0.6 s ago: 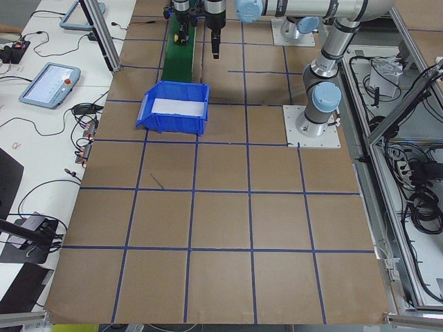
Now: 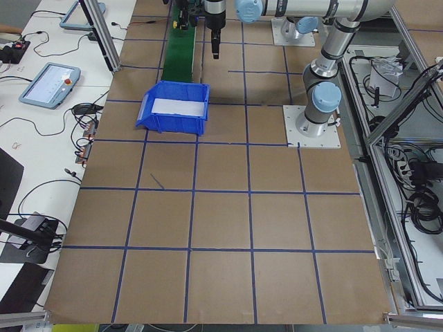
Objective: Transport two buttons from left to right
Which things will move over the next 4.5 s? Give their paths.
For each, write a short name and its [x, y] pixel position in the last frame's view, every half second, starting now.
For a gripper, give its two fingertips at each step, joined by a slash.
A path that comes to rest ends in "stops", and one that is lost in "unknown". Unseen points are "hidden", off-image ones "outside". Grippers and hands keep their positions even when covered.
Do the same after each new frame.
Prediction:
robot's right gripper: [185, 31]/[186, 27] outside outside outside outside outside outside outside outside outside

